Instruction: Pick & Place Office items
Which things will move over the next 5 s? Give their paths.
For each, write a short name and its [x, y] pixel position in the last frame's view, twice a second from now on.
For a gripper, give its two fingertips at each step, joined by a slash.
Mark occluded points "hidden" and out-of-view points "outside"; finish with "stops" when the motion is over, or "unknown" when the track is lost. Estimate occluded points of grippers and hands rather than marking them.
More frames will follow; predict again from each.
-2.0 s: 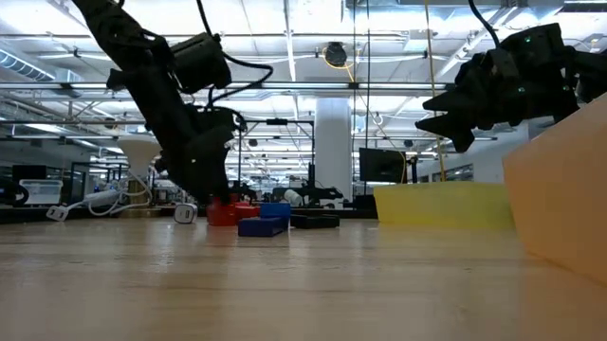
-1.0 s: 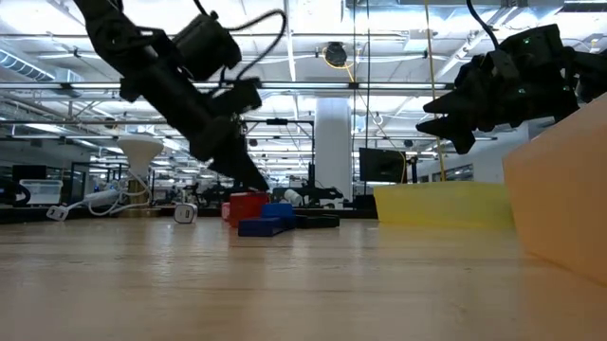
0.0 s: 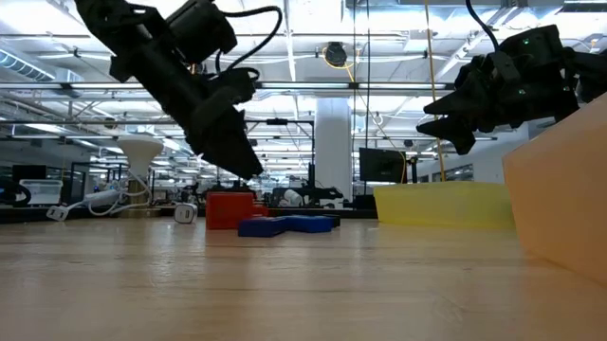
robot's left gripper: [252, 178]/[262, 174] [230, 196]/[239, 199] [227, 204]/[237, 206] [222, 206]/[232, 211] [224, 213]/[235, 217] [223, 220]/[234, 226] [231, 214]/[244, 216] [233, 212]/[245, 216] [224, 223]/[233, 227] [220, 225]/[229, 231] [219, 226]/[229, 231]

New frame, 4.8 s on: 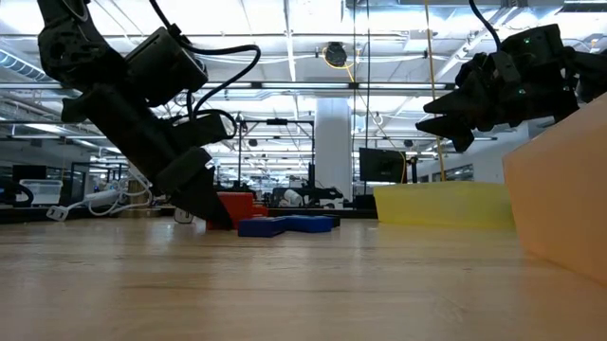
red square block: [230, 210] [230, 210] [230, 210] [230, 210] [230, 210] [230, 210] [237, 206] [285, 153] [335, 79] [369, 74] [390, 72]
robot's left gripper: [219, 226]/[229, 231] [219, 226]/[229, 231] [220, 228]/[227, 231] [221, 228]/[226, 230] [221, 228]/[226, 230] [221, 228]/[226, 230] [236, 216]/[239, 218] [285, 165]/[290, 163] [333, 92]/[340, 86] [358, 83]/[364, 75] [387, 85]/[395, 78]
robot's right gripper: [429, 107]/[424, 122] [429, 107]/[424, 122] [429, 107]/[425, 123] [429, 107]/[425, 123] [429, 107]/[425, 123] [429, 107]/[425, 123] [429, 107]/[425, 123] [429, 104]/[424, 121] [420, 91]/[414, 104] [407, 65]/[397, 86] [400, 64]/[386, 85]

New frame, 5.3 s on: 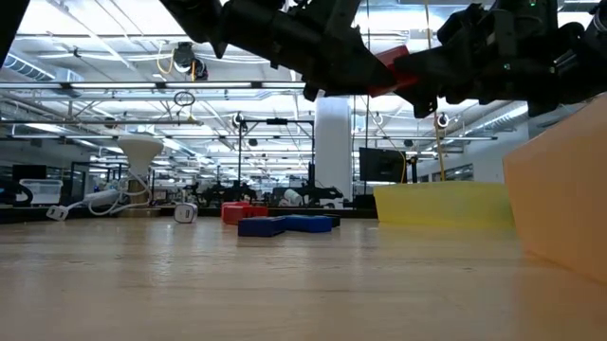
red square block: [390, 71] [390, 72] [391, 84] [395, 114] [413, 155] [432, 180] [436, 195] [430, 206] stops
purple and white USB charger: [186, 213] [186, 213] [186, 213] [186, 213] [186, 213] [186, 213] [186, 213] [186, 213] [186, 213] [186, 213] [110, 212]
robot's left gripper: [386, 87]/[394, 80] [385, 88]/[395, 79] [376, 84]/[388, 74] [328, 103]/[336, 95] [302, 142]/[311, 137] [303, 142]/[310, 138] [303, 142]/[310, 138] [303, 143]/[310, 138] [300, 147]/[307, 143] [251, 184]/[261, 183] [170, 208]/[199, 211]
robot's right gripper: [398, 67]/[388, 83] [397, 71]/[391, 79] [397, 82]/[392, 90] [402, 106]/[400, 113] [425, 159]/[429, 161] [441, 175]/[446, 176] [442, 177]/[450, 178] [435, 174]/[444, 179] [422, 154]/[428, 164] stops

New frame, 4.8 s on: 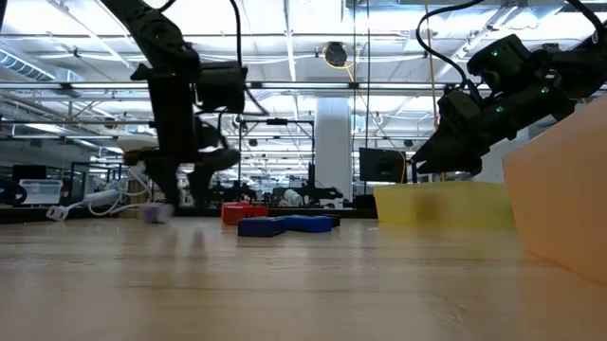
purple and white USB charger: [156, 213] [89, 212] [109, 211] [150, 212] [177, 213] [190, 213] [196, 214] [197, 214] [198, 214] [213, 206] [285, 151]
robot's left gripper: [181, 207]/[203, 209] [143, 200]/[172, 208] [80, 172]/[111, 193] [100, 205]/[131, 219] [167, 207]/[190, 218] [185, 215]/[205, 222] [192, 212]/[213, 218] [188, 213]/[207, 219] [194, 214]/[204, 217] [214, 206]/[223, 208] [284, 155]/[292, 151]

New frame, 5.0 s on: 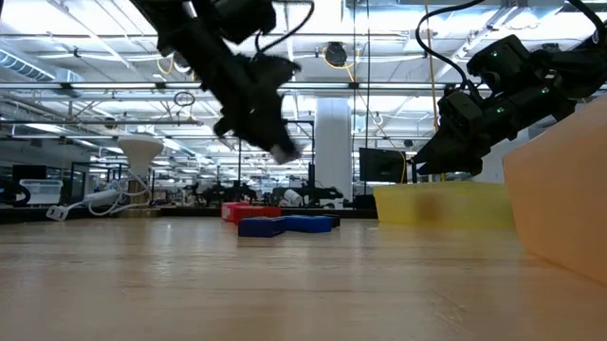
purple and white USB charger: [285, 151] [329, 101] [345, 92] [360, 82] [362, 87] [361, 90] [360, 98] [365, 106] [381, 119] [407, 142] [428, 170]
robot's left gripper: [284, 155]/[292, 151] [328, 108]/[334, 93] [352, 107]/[356, 89] [363, 90]/[365, 69] [362, 95]/[364, 74] [360, 100]/[363, 80] [359, 102]/[362, 82] [353, 102]/[359, 75] [334, 109]/[341, 88] [323, 116]/[332, 101] [321, 120]/[332, 106]
robot's right gripper: [423, 155]/[428, 165] [419, 137]/[419, 149] [419, 108]/[406, 110] [404, 83]/[390, 84] [383, 92]/[370, 95] [374, 83]/[362, 85] [374, 91]/[365, 92] [378, 106]/[369, 106] [394, 100]/[387, 107] [415, 124]/[415, 130] [437, 164]/[443, 166]

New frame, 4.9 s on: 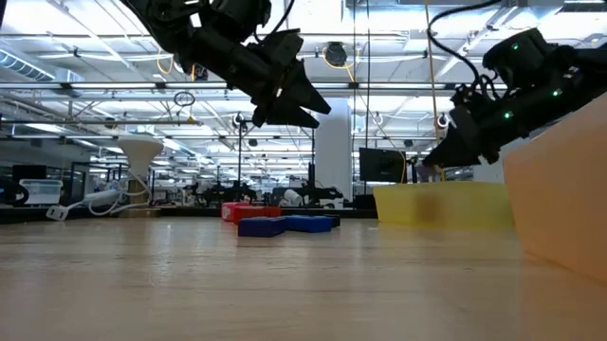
purple and white USB charger: [428, 169] [429, 175] [437, 181] [450, 187] [453, 199] [452, 211] stops
robot's left gripper: [319, 123]/[330, 109] [320, 108]/[330, 93] [253, 105]/[261, 92] [214, 134]/[227, 122] [213, 135]/[226, 121] [213, 136]/[226, 122] [191, 178]/[209, 165] [216, 192]/[236, 187] [227, 196]/[242, 202] [218, 205]/[233, 207] [224, 169]/[237, 169]
robot's right gripper: [434, 158]/[440, 161] [438, 172]/[445, 174] [440, 163]/[447, 164] [458, 172]/[467, 171] [459, 176]/[469, 176] [451, 174]/[466, 176] [440, 164]/[454, 168] [435, 159]/[447, 164] stops

